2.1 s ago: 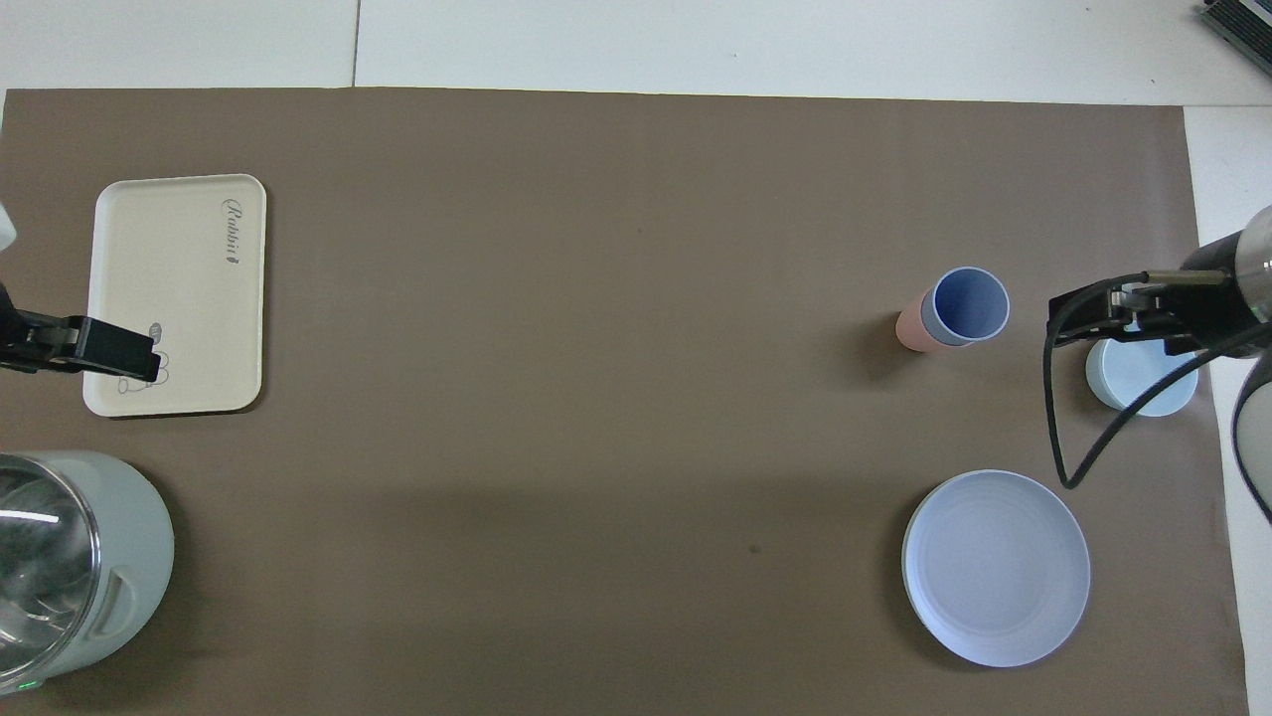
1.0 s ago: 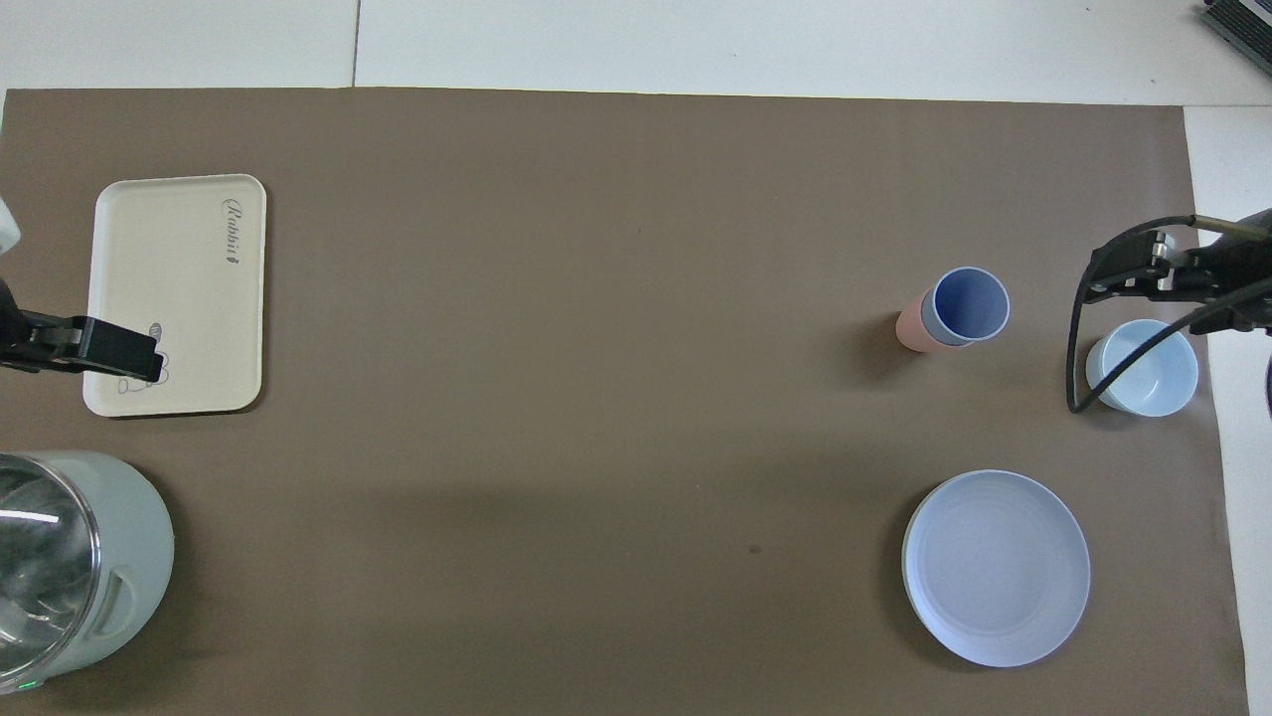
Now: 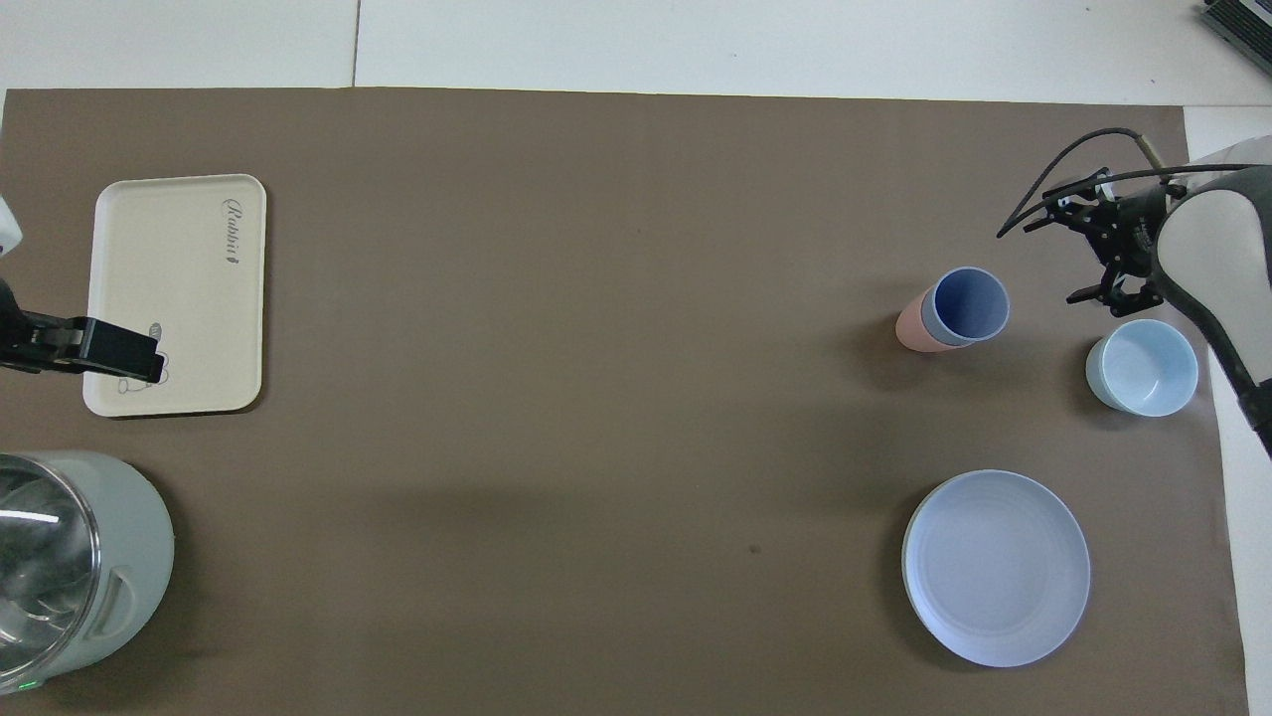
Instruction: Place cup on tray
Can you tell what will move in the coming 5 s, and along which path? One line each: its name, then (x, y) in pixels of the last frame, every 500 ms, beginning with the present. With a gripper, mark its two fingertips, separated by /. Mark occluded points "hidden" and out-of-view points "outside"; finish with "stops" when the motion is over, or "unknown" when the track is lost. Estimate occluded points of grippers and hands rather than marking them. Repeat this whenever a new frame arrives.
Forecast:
blue cup: (956, 310) (956, 310) (956, 310) (947, 311) (891, 318) (803, 318) (716, 320) (641, 327) (624, 331) (617, 324) (579, 308)
pink cup: (938, 318) (938, 318) (938, 318) (929, 319) (872, 327) (790, 328) (711, 329) (642, 335) (625, 341) (627, 336) (640, 323)
robot's left gripper: (152, 368)/(40, 361) (153, 368)/(41, 361) (153, 368)/(41, 361) (154, 368)/(42, 361) (157, 370)/(46, 362) (251, 336)/(140, 345) (490, 317)/(394, 359) (586, 312)/(503, 358) (601, 308)/(532, 346) (576, 328)/(570, 331) (555, 316)/(550, 319)
robot's right gripper: (1072, 293)/(1032, 228) (1005, 326)/(981, 261) (960, 346)/(940, 281) (922, 350)/(910, 292) (870, 363)/(861, 307) (773, 370)/(763, 308) (696, 374)/(690, 309) (628, 380)/(627, 314) (621, 383)/(619, 317) (625, 377)/(625, 311) (627, 372)/(627, 305)

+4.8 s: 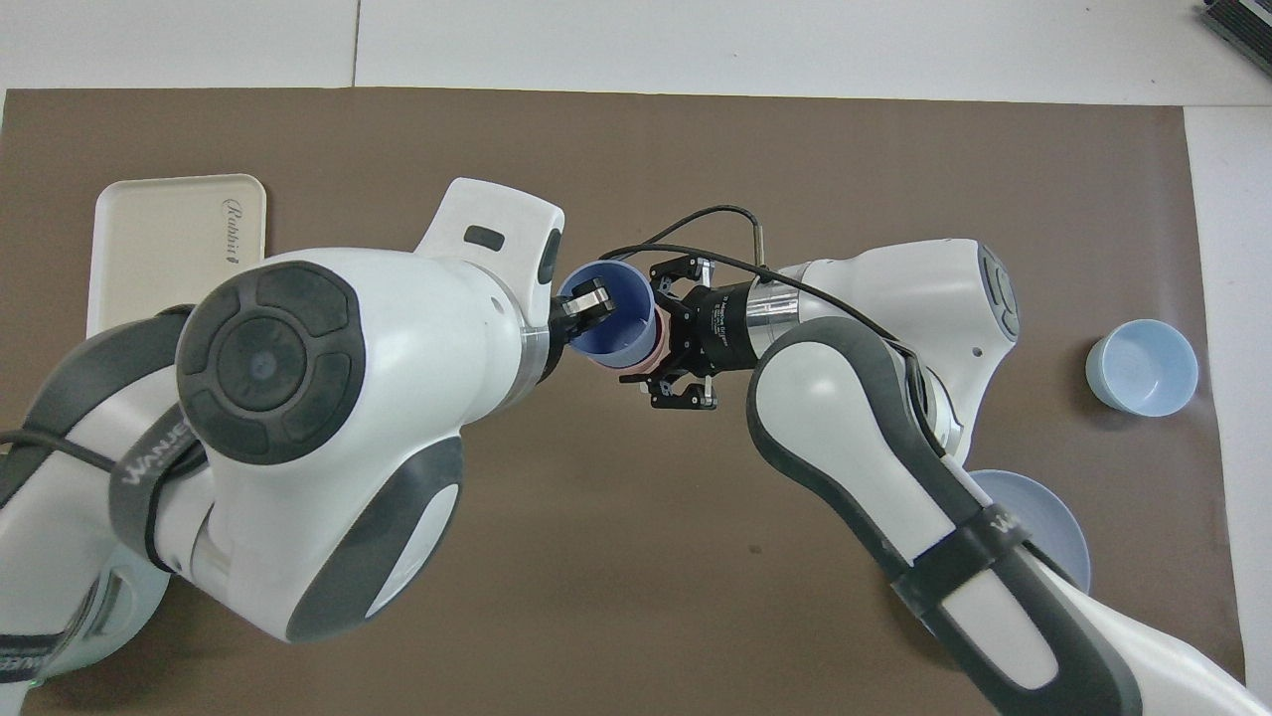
blue cup: (608, 314) (533, 298) (283, 237) (139, 239) (124, 246) (135, 274) (139, 282) (139, 282) hidden (139, 282) (139, 282)
pink cup: (628, 334) (659, 305) (750, 277) (858, 293) (918, 313) (927, 314) stops
robot's left gripper: (570, 323)/(565, 325) (488, 312)/(482, 316) (225, 243)/(220, 246) (85, 240)/(81, 242) (75, 249)/(71, 251) (87, 275)/(79, 278) (102, 254)/(43, 271) (161, 309)/(67, 308) (279, 379)/(187, 373) (229, 345)/(121, 341) (162, 320)/(47, 311)
robot's right gripper: (626, 374)/(626, 308) (653, 350)/(656, 282) (734, 324)/(742, 259) (839, 333)/(841, 274) (903, 350)/(902, 295) (910, 348)/(908, 294) (924, 355)/(925, 290) (977, 353)/(971, 283) (1085, 344)/(1045, 275) (1104, 363)/(1023, 328) (1156, 343)/(1050, 325)

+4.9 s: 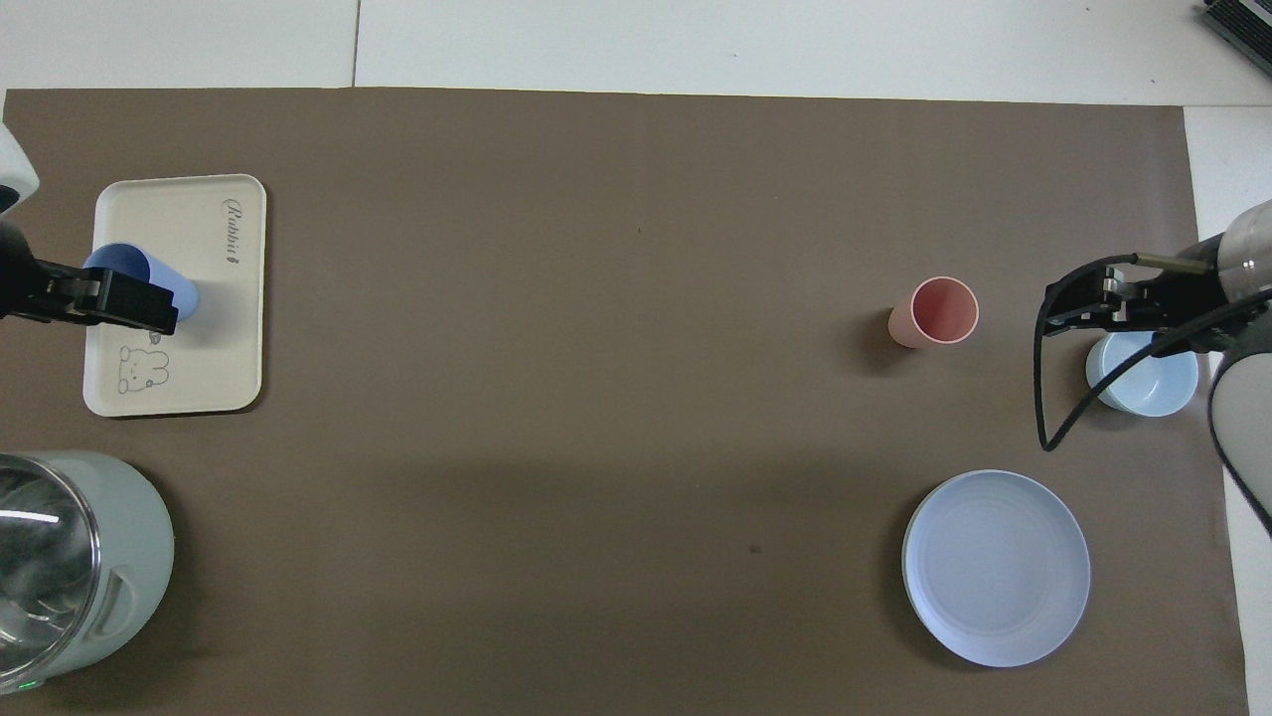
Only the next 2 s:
robot's right gripper: (1151, 344)/(1048, 324) (1148, 343)/(1040, 329) (1157, 340)/(1049, 326) (1168, 336)/(1059, 323) (1179, 338)/(1070, 324)

